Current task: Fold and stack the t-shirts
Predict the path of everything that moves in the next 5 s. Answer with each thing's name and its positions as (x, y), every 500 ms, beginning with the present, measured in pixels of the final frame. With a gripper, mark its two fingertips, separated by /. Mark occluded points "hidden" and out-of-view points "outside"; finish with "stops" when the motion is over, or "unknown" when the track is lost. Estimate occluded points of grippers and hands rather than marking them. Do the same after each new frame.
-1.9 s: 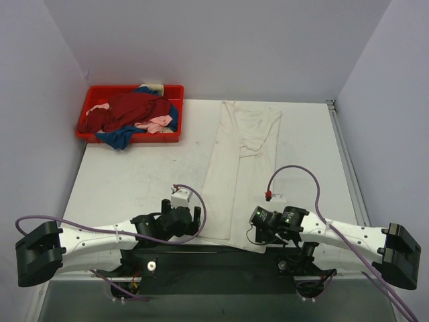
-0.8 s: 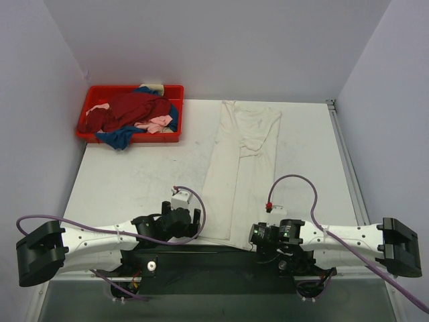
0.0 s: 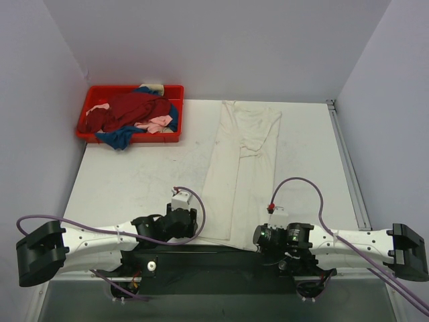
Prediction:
cream white t-shirt: (241, 176) (241, 176) (241, 176) (239, 177) (238, 176) (241, 168) (243, 159) (243, 151) stops
robot's left gripper: (184, 222)/(197, 226) (190, 225)/(198, 227) (193, 228)/(197, 229) (195, 232)/(195, 232) (195, 234)/(195, 234) (207, 210)/(207, 210) (214, 179)/(214, 179) (215, 152)/(215, 152) (210, 142)/(217, 142) (198, 155)/(212, 155) (192, 172)/(207, 173)
robot's right gripper: (261, 249)/(264, 249) (262, 247)/(264, 247) (262, 246)/(264, 246) (261, 244)/(264, 244) (260, 239)/(263, 239) (266, 211)/(268, 211) (268, 182)/(270, 182) (268, 151)/(270, 152) (269, 145)/(275, 147) (266, 155)/(281, 160) (268, 184)/(279, 188)

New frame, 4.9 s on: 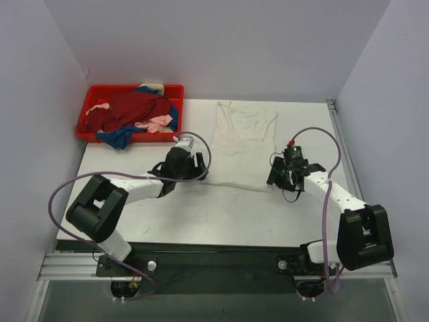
cream white t-shirt: (243, 148) (243, 148) (243, 148) (243, 148) (243, 148) (244, 151) (244, 158) (239, 169) (240, 172) (242, 167) (242, 162)
robot's left gripper: (193, 171)/(208, 171) (193, 172)/(208, 173) (190, 174)/(206, 174) (195, 177)/(207, 178) (206, 180)/(206, 180) (204, 180)/(204, 180) (203, 184)/(203, 184) (200, 191)/(200, 191) (202, 181)/(202, 181) (203, 160)/(203, 160) (202, 143)/(202, 143)
robot's right gripper: (268, 182)/(279, 186) (268, 185)/(277, 188) (270, 189)/(273, 191) (270, 190)/(272, 190) (270, 190)/(272, 190) (273, 191)/(275, 192) (274, 195)/(276, 196) (279, 200)/(281, 200) (284, 176)/(286, 176) (281, 148)/(283, 149) (274, 129)/(276, 130)

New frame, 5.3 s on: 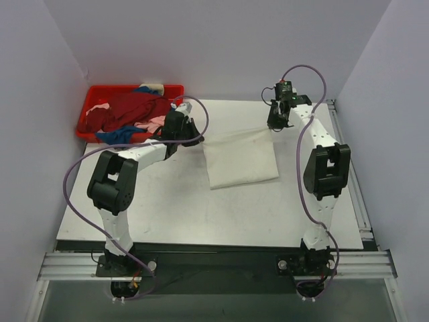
cream white t-shirt: (241, 158) (240, 158) (240, 158) (240, 158) (240, 158) (239, 158) (247, 153) (273, 143) (296, 141) (306, 139) (306, 139)
robot's left gripper: (202, 139)/(202, 139) (192, 136)/(206, 133) (193, 156)/(207, 155) (198, 154)/(211, 152) (203, 155)/(206, 154) (202, 155)/(206, 154) (196, 154)/(210, 152) (193, 149)/(208, 148) (191, 151)/(206, 150) (189, 149)/(204, 148) (179, 151)/(195, 151)
robot's right gripper: (271, 127)/(273, 128) (263, 123)/(283, 128) (264, 146)/(282, 153) (267, 146)/(281, 156) (262, 145)/(275, 154) (259, 152)/(263, 155) (266, 147)/(268, 148) (296, 142)/(298, 143) (323, 141)/(325, 142) (329, 131)/(348, 139) (319, 136)/(341, 146)

